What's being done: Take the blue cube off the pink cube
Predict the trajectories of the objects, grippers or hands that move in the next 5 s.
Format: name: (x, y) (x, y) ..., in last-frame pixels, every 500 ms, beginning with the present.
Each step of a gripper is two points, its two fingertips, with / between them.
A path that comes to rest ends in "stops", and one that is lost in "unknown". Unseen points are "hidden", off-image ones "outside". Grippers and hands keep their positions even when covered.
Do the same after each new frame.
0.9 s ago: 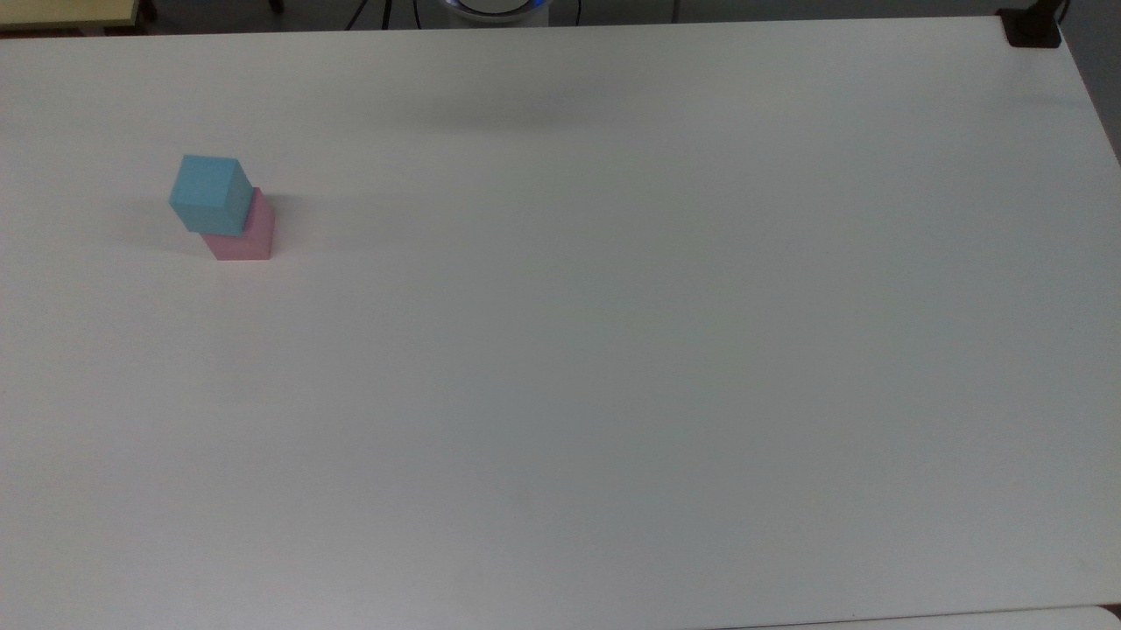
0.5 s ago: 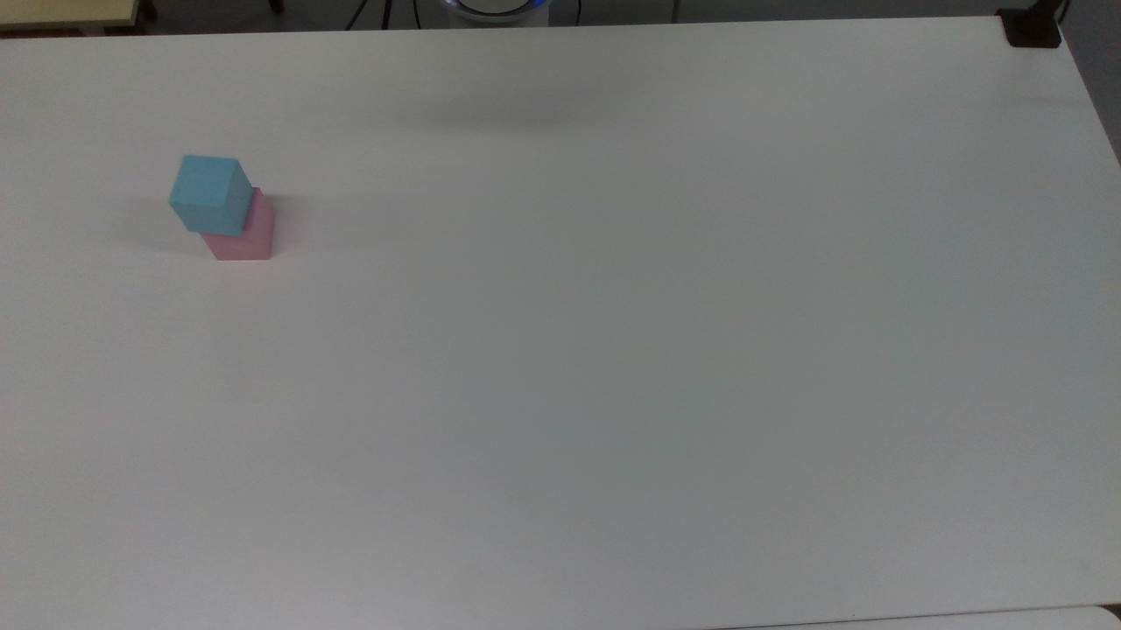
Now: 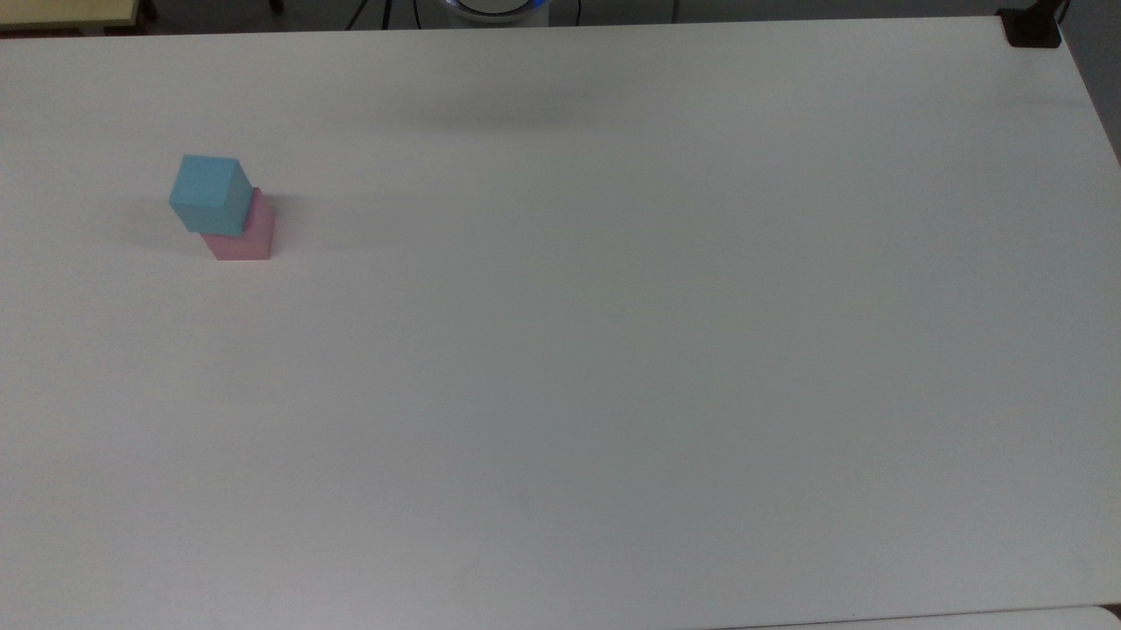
blue cube: (210, 194) (210, 194) (210, 194) (210, 194) (210, 194) (210, 194) (210, 194) (226, 176) (275, 160) (407, 160) (439, 220)
black robot gripper: outside outside outside (126, 50)/(224, 55) (133, 131)/(223, 141) (144, 163)/(230, 177) (162, 177)/(236, 190) (187, 159)/(251, 172) (240, 143)/(298, 154) (375, 150)/(435, 154) (408, 209)/(466, 217)

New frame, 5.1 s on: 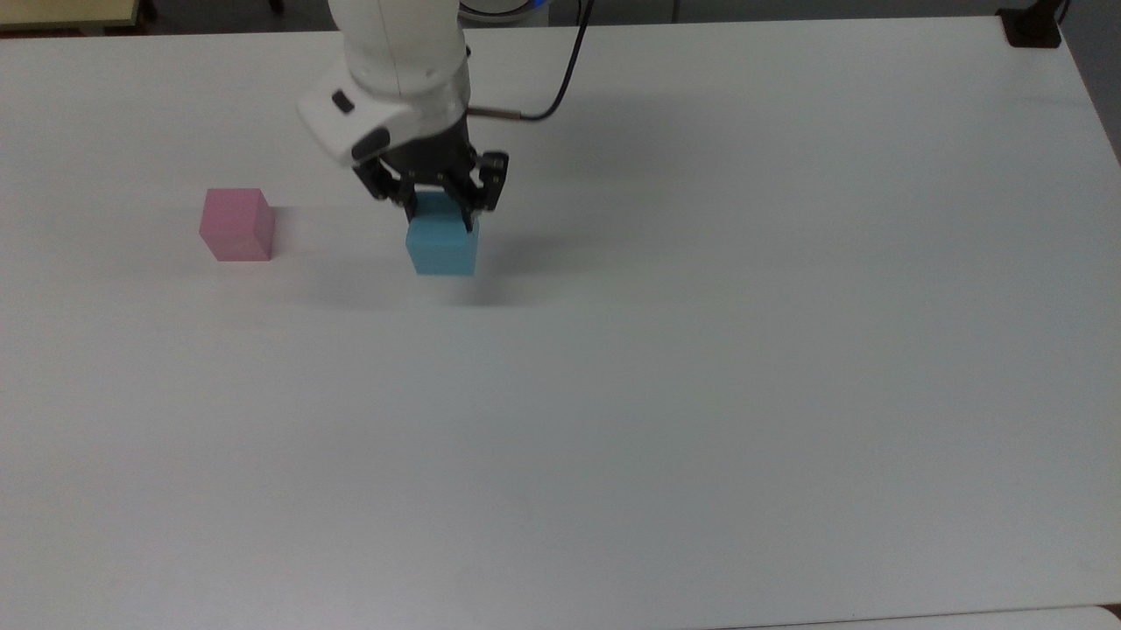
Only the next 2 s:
blue cube: (443, 233) (455, 326) stops
black robot gripper: (412, 220)/(469, 229) (428, 315)/(482, 322) (407, 318)/(488, 330) (353, 216)/(450, 235) (319, 93)/(426, 119)

